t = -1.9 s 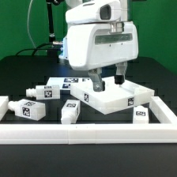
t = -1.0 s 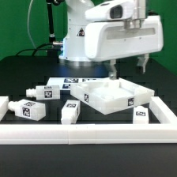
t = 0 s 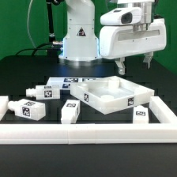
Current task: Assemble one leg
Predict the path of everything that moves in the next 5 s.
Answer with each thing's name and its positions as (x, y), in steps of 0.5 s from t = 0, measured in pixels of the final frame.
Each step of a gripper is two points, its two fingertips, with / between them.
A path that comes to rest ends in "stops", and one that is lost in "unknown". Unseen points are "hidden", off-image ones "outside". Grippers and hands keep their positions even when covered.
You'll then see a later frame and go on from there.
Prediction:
white square tabletop: (111, 95) (111, 95) (111, 95) (111, 95) (108, 96) (103, 100) (102, 105) (105, 109) (108, 112) (106, 114) (105, 114)
white table leg: (71, 112) (71, 112) (71, 112) (71, 112) (70, 112) (67, 113) (60, 117) (58, 119) (57, 119) (56, 119) (55, 119)
white table leg: (141, 118) (141, 118) (141, 118) (141, 118) (141, 118) (141, 118) (141, 118) (150, 119) (156, 121) (158, 121) (158, 121)
gripper: (126, 74)/(144, 70) (123, 78)/(141, 74) (122, 92)/(139, 86) (128, 90)/(133, 89) (128, 89)/(130, 88) (115, 91)/(116, 91) (113, 93)/(113, 92) (110, 98)/(110, 97) (110, 101)/(109, 100) (106, 102)/(106, 101) (103, 103)/(104, 99)

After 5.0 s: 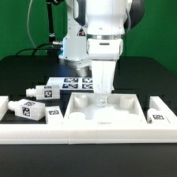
gripper: (103, 103)/(104, 99) (95, 88)/(96, 82) (81, 78)/(84, 73) (74, 79)/(73, 74) (68, 79)/(67, 74) (71, 82)/(70, 77) (76, 81)/(74, 77) (68, 85)/(67, 80) (83, 89)/(82, 84) (64, 84)/(64, 78) (63, 87)/(63, 80)

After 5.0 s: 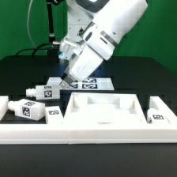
white table leg: (44, 92) (44, 92) (44, 92) (44, 92) (44, 92) (47, 86) (52, 79) (57, 74) (67, 65) (81, 57) (85, 53)
gripper: (63, 87)/(63, 80) (51, 86)/(51, 79) (45, 91)/(46, 83) (45, 91)/(46, 82) (44, 90)/(45, 85) (45, 89)/(45, 85) (52, 74)/(52, 71) (58, 69)/(60, 66) (63, 62)/(65, 60) (75, 54)/(80, 52) (68, 52)/(75, 50)

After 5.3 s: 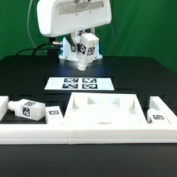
white table leg: (87, 51) (94, 52) (106, 57) (112, 66) (118, 71) (115, 69) (105, 66) (117, 70) (128, 74) (132, 82) (135, 89)
gripper: (78, 51)/(86, 48) (79, 51)/(88, 49) (100, 61)/(110, 59) (98, 62)/(108, 60) (111, 69)/(123, 68) (105, 68)/(116, 67) (96, 65)/(109, 66) (105, 70)/(119, 70) (116, 72)/(130, 72) (126, 85)/(139, 84) (124, 88)/(137, 87)

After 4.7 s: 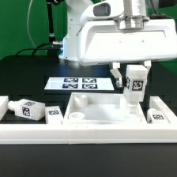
white square tabletop: (105, 114) (105, 114) (105, 114) (105, 114) (103, 113) (101, 112) stops
white table leg: (135, 87) (136, 89) (136, 91) (137, 93) (135, 99) (133, 103) (131, 103) stops
gripper: (125, 86)/(138, 85) (125, 93)/(138, 92) (125, 94)/(139, 93) (127, 92)/(140, 91) (125, 97)/(138, 96) (124, 101)/(137, 100) (120, 101)/(138, 100) (116, 75)/(147, 73) (110, 77)/(140, 73) (104, 75)/(135, 72) (113, 84)/(145, 83)

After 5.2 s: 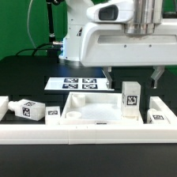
white table leg: (53, 119) (53, 119) (51, 119) (48, 118) (46, 118) stops
gripper: (115, 89)/(147, 88) (114, 94)/(145, 93) (121, 92)/(135, 92) (122, 92)/(136, 93) (126, 92)/(138, 94) (129, 92)/(138, 95) (133, 93)/(134, 96) (130, 91)/(139, 98) (123, 93)/(145, 99) (117, 94)/(149, 96) (119, 95)/(146, 95)

